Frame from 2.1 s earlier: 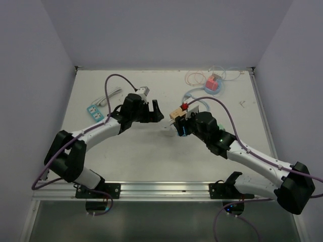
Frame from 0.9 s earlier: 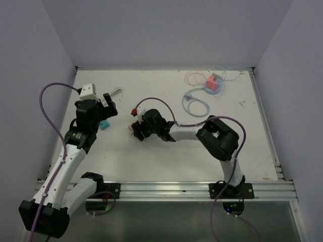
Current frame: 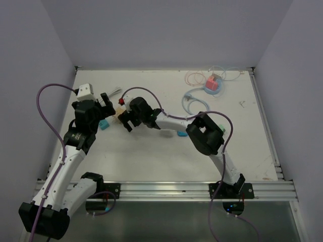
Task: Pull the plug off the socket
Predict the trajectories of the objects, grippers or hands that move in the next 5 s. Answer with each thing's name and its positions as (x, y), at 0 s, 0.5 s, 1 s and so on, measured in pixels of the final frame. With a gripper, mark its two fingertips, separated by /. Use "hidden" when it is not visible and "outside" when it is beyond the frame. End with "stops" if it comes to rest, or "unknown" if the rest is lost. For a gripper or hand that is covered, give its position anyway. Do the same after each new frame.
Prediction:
white rectangular adapter: (167, 131) (168, 132) (175, 136) (193, 140) stops
bright blue square adapter: (183, 130) (183, 130) (187, 129) (199, 127) (199, 127) (199, 127) (199, 130) (199, 131) hidden (199, 131) (199, 131)
round light blue socket: (213, 86) (213, 86) (213, 86) (213, 86) (213, 86) (212, 87) (205, 92) (171, 115) hidden (163, 122) (163, 121)
pink square adapter: (211, 85) (211, 85) (211, 85) (211, 85) (211, 85) (210, 86) (204, 91) (169, 115) hidden (162, 122) (162, 121)
orange charger plug: (211, 79) (211, 79) (211, 79) (211, 79) (211, 79) (209, 80) (202, 85) (167, 108) hidden (158, 114) (159, 114)
light blue charger plug: (218, 82) (218, 82) (218, 82) (218, 82) (218, 82) (217, 83) (210, 87) (175, 109) hidden hidden (167, 114)
white square adapter: (217, 77) (217, 77) (217, 77) (217, 77) (216, 77) (215, 78) (207, 83) (172, 105) hidden hidden (163, 110)
robot's left gripper: (92, 108)/(111, 103) (93, 108)/(112, 103) (95, 109)/(113, 104) (96, 109)/(114, 105) (96, 109)/(114, 105) (97, 109)/(115, 105) (97, 109)/(115, 105) (97, 109)/(115, 105) (101, 110)/(119, 107) (123, 118)/(138, 116) (143, 117)/(157, 117)
robot's right gripper: (125, 125)/(135, 115) (146, 116)/(155, 109) (164, 132)/(168, 129) (192, 125)/(197, 124) (182, 104)/(193, 104) (180, 111)/(188, 111) (173, 118)/(173, 118) (145, 156)/(145, 155) (145, 156)/(151, 148) (167, 120)/(172, 118) (176, 117)/(179, 117)

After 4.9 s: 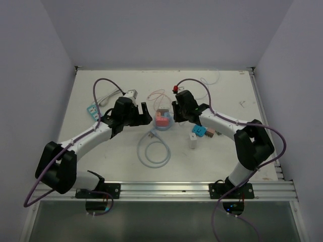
robot's left gripper: (137, 120)/(152, 119) (152, 115)/(166, 116) (153, 114)/(167, 114) (152, 122)/(166, 122) (149, 129)/(163, 129) (146, 128)/(161, 127) (145, 133)/(158, 133) (146, 136)/(153, 136) (146, 136)/(153, 136) (144, 129)/(157, 129) (152, 111)/(164, 112)
robot's right gripper: (175, 118)/(177, 117) (176, 119)/(178, 119) (175, 119)/(177, 119) (175, 120)/(177, 119) (171, 120)/(177, 119) (165, 106)/(175, 103) (164, 110)/(174, 106) (166, 104)/(176, 101) (167, 105)/(176, 103) (169, 103)/(179, 101) (177, 110)/(187, 110)

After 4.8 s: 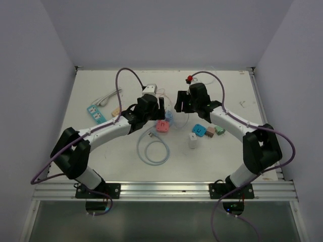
round light blue socket: (164, 120) (164, 120) (162, 123) (161, 125) (160, 127) (161, 126) (161, 125) (159, 125) (164, 125) (168, 126) (169, 126)
pink square adapter: (163, 127) (163, 127) (160, 129) (157, 132) (155, 134) (155, 133) (155, 132) (153, 132) (157, 132) (162, 133) (163, 133)
light blue charger plug: (168, 116) (168, 116) (166, 119) (164, 122) (163, 124) (163, 123) (163, 122) (160, 121) (163, 121) (166, 122) (167, 122)
white square adapter: (166, 108) (166, 108) (165, 110) (164, 113) (164, 115) (165, 113) (165, 111) (160, 109) (165, 110) (171, 113) (172, 112)
robot's left gripper: (151, 112)/(164, 112) (152, 114)/(162, 114) (155, 114)/(162, 114) (155, 118)/(159, 119) (155, 118)/(159, 119) (155, 116)/(159, 118) (154, 115)/(159, 117) (151, 115)/(155, 116) (147, 117)/(152, 118) (145, 104)/(150, 104) (145, 116)/(149, 116)
robot's right gripper: (175, 107)/(185, 107) (178, 111)/(188, 112) (179, 111)/(188, 112) (176, 111)/(185, 112) (167, 114)/(175, 116) (163, 115)/(169, 118) (163, 116)/(167, 117) (161, 115)/(165, 115) (160, 116)/(164, 116) (171, 117)/(176, 118) (171, 117)/(176, 118)

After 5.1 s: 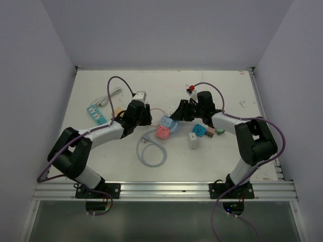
light blue charger plug: (167, 121) (168, 122) (169, 122) hidden hidden hidden hidden hidden (178, 148) (180, 155) (180, 155)
robot's left gripper: (144, 118)/(151, 118) (142, 116)/(157, 117) (155, 113)/(170, 116) (164, 119)/(176, 123) (170, 123)/(174, 125) (167, 123)/(172, 125) (163, 121)/(168, 123) (166, 133)/(170, 135) (174, 140)/(183, 145) (160, 125)/(175, 131) (145, 124)/(158, 127)

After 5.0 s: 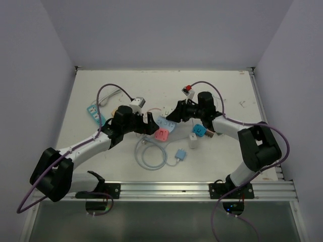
round light blue socket: (165, 125) (165, 128) (163, 132) (163, 132) (163, 133) (160, 133) (155, 132) (153, 127) (150, 128) stops
pink square adapter: (161, 135) (162, 138) (162, 144) (163, 143) (162, 145) (159, 147) (155, 144) (153, 140) (150, 141) stops
white square adapter: (168, 112) (164, 114) (161, 119) (162, 119) (164, 121) (164, 123) (161, 123) (159, 121) (157, 120) stops
robot's left gripper: (146, 124)/(159, 127) (150, 125)/(159, 130) (154, 126)/(160, 130) (158, 129)/(161, 132) (158, 129)/(160, 132) (155, 132)/(157, 133) (150, 129)/(153, 130) (147, 125)/(151, 126) (145, 127)/(149, 128) stops
robot's right gripper: (167, 117)/(171, 116) (165, 119)/(168, 116) (163, 125)/(164, 120) (163, 124)/(164, 119) (163, 126)/(164, 117) (161, 126)/(163, 115) (160, 125)/(161, 120) (159, 131)/(161, 125) (159, 123)/(165, 110) (156, 129)/(159, 119) (155, 127)/(157, 122)

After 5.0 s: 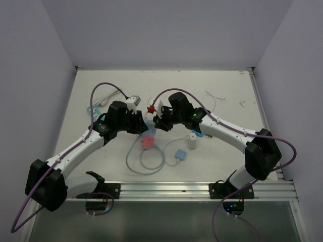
round light blue socket: (148, 129) (147, 129) (135, 124) (131, 121) (138, 121) (142, 121) (143, 120) (144, 120) (143, 121) (143, 124) (142, 125)
pink square adapter: (148, 142) (146, 141) (138, 136) (135, 133) (142, 133) (146, 133) (147, 132) stops
white square adapter: (156, 122) (154, 122) (157, 123) (163, 126) (174, 129) (177, 131) (178, 131) (178, 131) (178, 131) hidden hidden
robot's left gripper: (143, 127)/(148, 128) (141, 126)/(146, 127) (138, 122)/(143, 122) (125, 121)/(131, 121) (134, 119)/(139, 119) (138, 119)/(143, 119) (139, 119)/(144, 118) (141, 120)/(146, 119) (140, 120)/(144, 119) (138, 122)/(143, 122) (139, 122)/(144, 122)
robot's right gripper: (155, 127)/(156, 122) (155, 126)/(156, 123) (156, 123)/(157, 120) (164, 129)/(165, 127) (174, 129)/(176, 128) (171, 128)/(183, 123) (149, 145)/(158, 130) (148, 139)/(158, 125) (152, 135)/(162, 123) (155, 135)/(164, 121) (146, 138)/(152, 124)

